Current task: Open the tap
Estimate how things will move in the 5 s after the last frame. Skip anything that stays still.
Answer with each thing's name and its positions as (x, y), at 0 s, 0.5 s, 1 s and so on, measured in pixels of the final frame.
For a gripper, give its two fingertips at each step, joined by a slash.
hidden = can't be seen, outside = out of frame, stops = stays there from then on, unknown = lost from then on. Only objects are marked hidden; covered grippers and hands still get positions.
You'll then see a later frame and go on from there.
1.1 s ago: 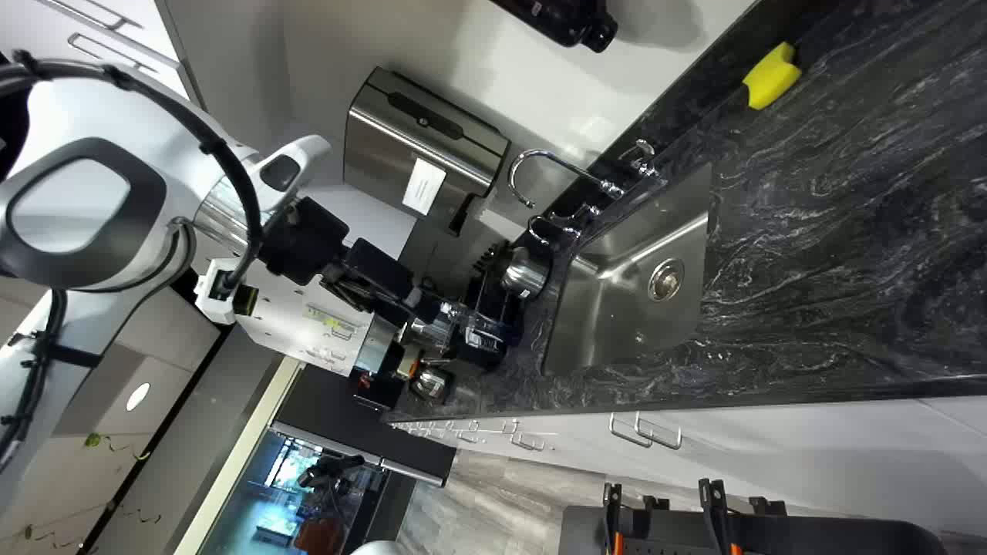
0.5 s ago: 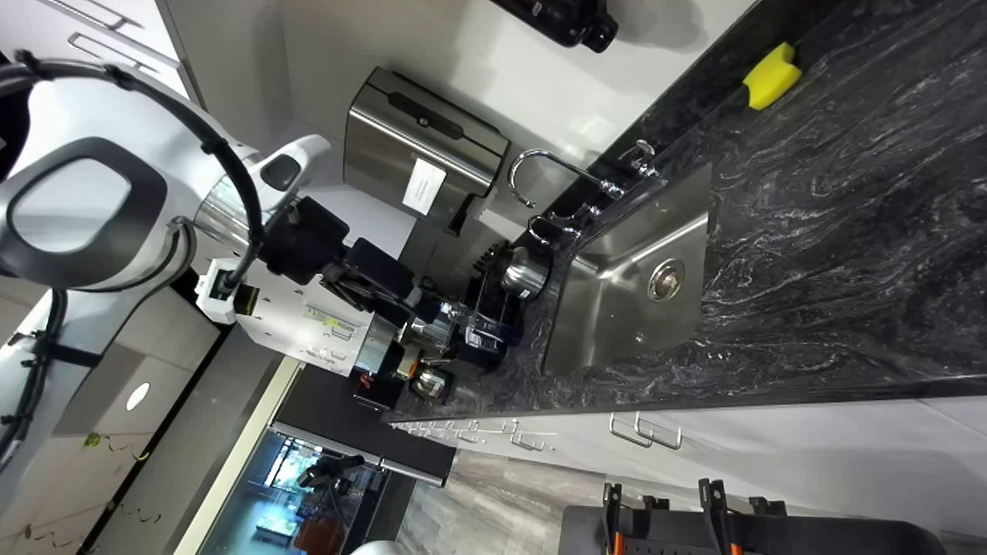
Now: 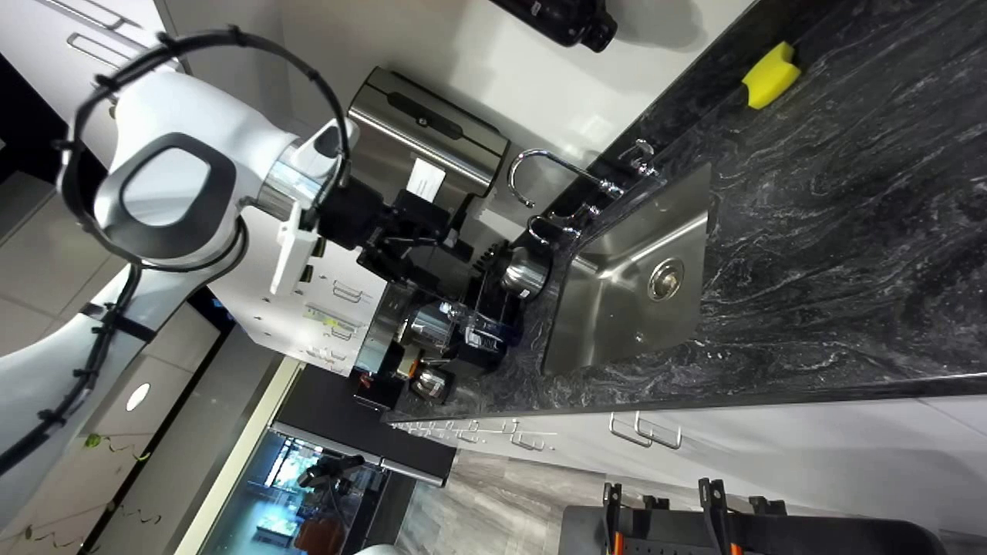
gripper: (470, 256)/(438, 284) (492, 219)/(468, 259) (492, 215)/(468, 255) (499, 160)/(488, 208) (528, 140)/(524, 188) (551, 131)/(550, 177) (558, 134)/(556, 180) (595, 137)/(593, 180) (613, 122)/(612, 164) (625, 128)/(624, 168) (639, 132)/(637, 172)

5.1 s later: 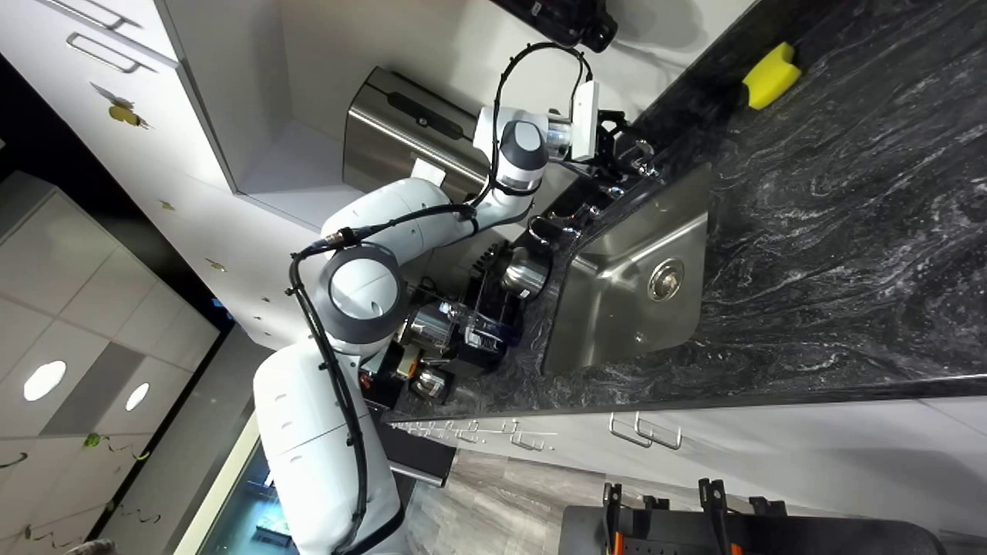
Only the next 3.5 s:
gripper: (640, 132)/(638, 173) (647, 140)/(645, 168) (646, 143)/(646, 150) (642, 150)/(641, 157) (639, 157)/(637, 164) (638, 155)/(636, 164) (617, 137)/(608, 169) (592, 140)/(576, 181)

